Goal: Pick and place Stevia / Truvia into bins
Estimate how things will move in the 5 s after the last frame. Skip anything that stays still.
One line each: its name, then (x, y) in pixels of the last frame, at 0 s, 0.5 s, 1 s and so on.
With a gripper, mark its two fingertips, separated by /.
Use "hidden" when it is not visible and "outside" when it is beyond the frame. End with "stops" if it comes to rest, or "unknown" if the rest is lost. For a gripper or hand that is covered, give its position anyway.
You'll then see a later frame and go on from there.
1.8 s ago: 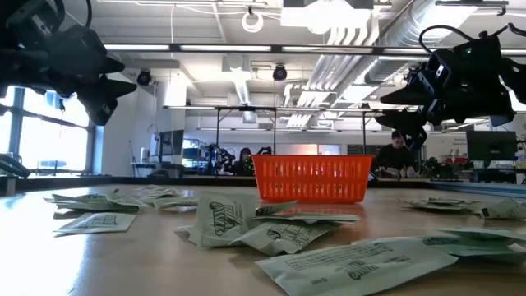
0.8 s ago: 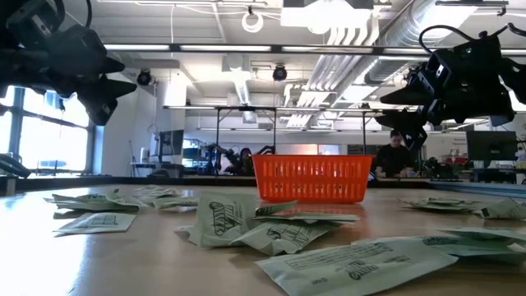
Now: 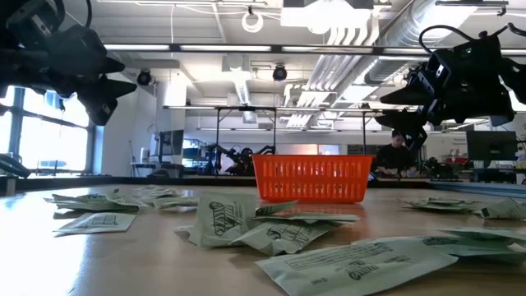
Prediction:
robot's left gripper: (135, 89)/(123, 68) (144, 93)/(143, 69) (144, 93)/(145, 69) (149, 92)/(151, 71) (146, 98)/(149, 78) (167, 53)/(170, 33) (175, 132)/(191, 123) (149, 164)/(165, 159) (139, 189)/(156, 187) (145, 189)/(161, 190) (148, 191)/(159, 192)
robot's right gripper: (380, 101)/(375, 118) (380, 101)/(375, 118) (376, 105)/(373, 121) (369, 112)/(374, 131) (370, 115)/(375, 132) (368, 104)/(372, 122) (370, 123)/(376, 140) (377, 153)/(387, 165) (384, 163)/(396, 173) (391, 169)/(404, 179) (394, 173)/(408, 182)

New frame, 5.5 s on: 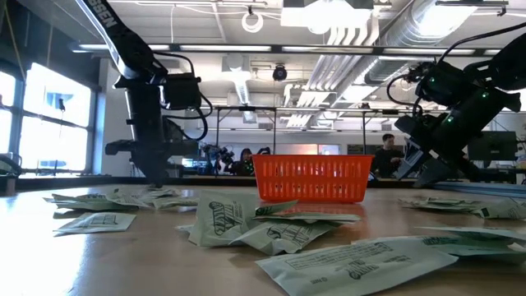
green sweetener packet: (154, 188) (171, 183) (237, 133) (278, 145) (290, 180) (292, 189) stops
green sweetener packet: (444, 201) (444, 201) (444, 201) (444, 201) (444, 201) (444, 201) (444, 201) (443, 201) (431, 200) (391, 172) (348, 133)
robot's left gripper: (156, 192)/(158, 192) (185, 182)/(186, 182) (262, 120)/(262, 119) (295, 147)/(296, 147) (291, 158)/(305, 145) (253, 103)/(266, 90) (210, 89)/(219, 80) (195, 97)/(202, 90) (193, 98)/(201, 91) (192, 98)/(200, 92) (180, 103)/(187, 98)
robot's right gripper: (398, 177)/(412, 186) (399, 178)/(414, 186) (399, 177)/(413, 186) (394, 171)/(405, 182) (383, 157)/(387, 170) (415, 175)/(409, 182) (432, 184)/(420, 182) (445, 209)/(434, 205) (431, 207)/(429, 205) (397, 186)/(397, 186) (331, 141)/(331, 141)

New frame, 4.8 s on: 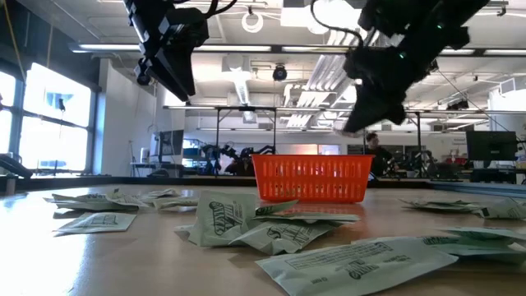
green sweetener packet: (160, 193) (160, 193) (160, 193) (160, 193) (160, 193) (161, 193) (162, 190) (174, 177) (241, 165) (290, 156) hidden
robot's left gripper: (186, 101)/(194, 95) (166, 107)/(173, 104) (152, 118)/(160, 116) (154, 163)/(168, 159) (170, 180)/(184, 177) (163, 188)/(178, 187) (162, 197)/(174, 198) (181, 173)/(181, 173) (286, 116)/(287, 116) (295, 145)/(303, 139) (171, 144)/(186, 147)
robot's right gripper: (343, 135)/(343, 135) (306, 147)/(306, 148) (306, 137)/(314, 144) (344, 134)/(355, 136) (344, 135)/(355, 136) (346, 136)/(356, 137) (345, 137)/(356, 137) (335, 119)/(348, 121) (360, 106)/(373, 107) (366, 108)/(378, 109) (357, 113)/(369, 116)

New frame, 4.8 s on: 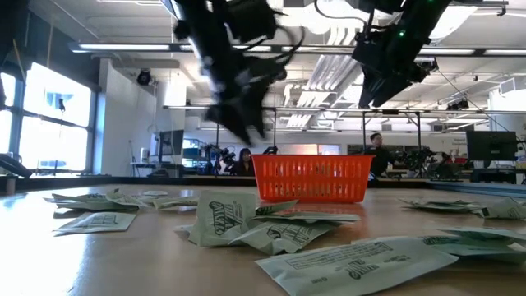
green sweetener packet: (155, 193) (156, 193) (158, 193) (173, 193) (178, 193) (179, 192) (177, 189) (216, 159) (280, 109) (289, 170) hidden
robot's left gripper: (245, 149)/(259, 143) (166, 145)/(183, 149) (143, 194)/(165, 196) (169, 193)/(187, 194) (180, 175)/(201, 174) (173, 187)/(196, 187) (172, 195)/(185, 196) (229, 164)/(230, 164) (295, 115)/(297, 114) (290, 165)/(297, 162) (233, 140)/(247, 138)
robot's right gripper: (361, 106)/(373, 107) (358, 129)/(372, 132) (358, 130)/(370, 132) (356, 129)/(368, 132) (356, 130)/(369, 134) (358, 132)/(370, 136) (359, 132)/(371, 136) (365, 116)/(378, 119) (394, 114)/(407, 118) (415, 128)/(418, 131) (466, 158)/(445, 157)

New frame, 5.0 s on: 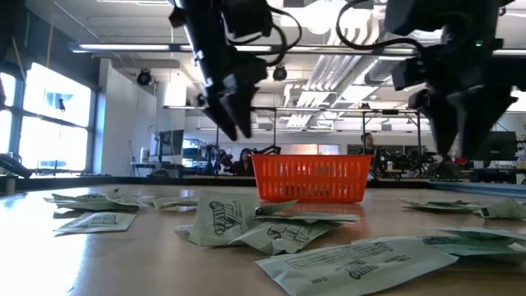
green sweetener packet: (491, 206) (491, 206) (491, 206) (494, 203) (440, 164) (334, 137) hidden hidden hidden hidden hidden
robot's left gripper: (233, 140)/(247, 138) (204, 130)/(211, 131) (188, 108)/(196, 98) (168, 99)/(176, 84) (169, 96)/(177, 82) (150, 100)/(157, 88) (136, 82)/(139, 68) (138, 78)/(140, 64) (141, 85)/(148, 73) (142, 89)/(149, 77) (149, 95)/(154, 82)
robot's right gripper: (466, 158)/(445, 157) outside/(485, 181) outside/(510, 210) outside/(519, 221) (438, 152)/(438, 152) (321, 143)/(322, 144) (350, 147)/(364, 152) (452, 197)/(466, 199) (468, 214)/(476, 211) (425, 178)/(426, 178) (384, 157)/(385, 157)

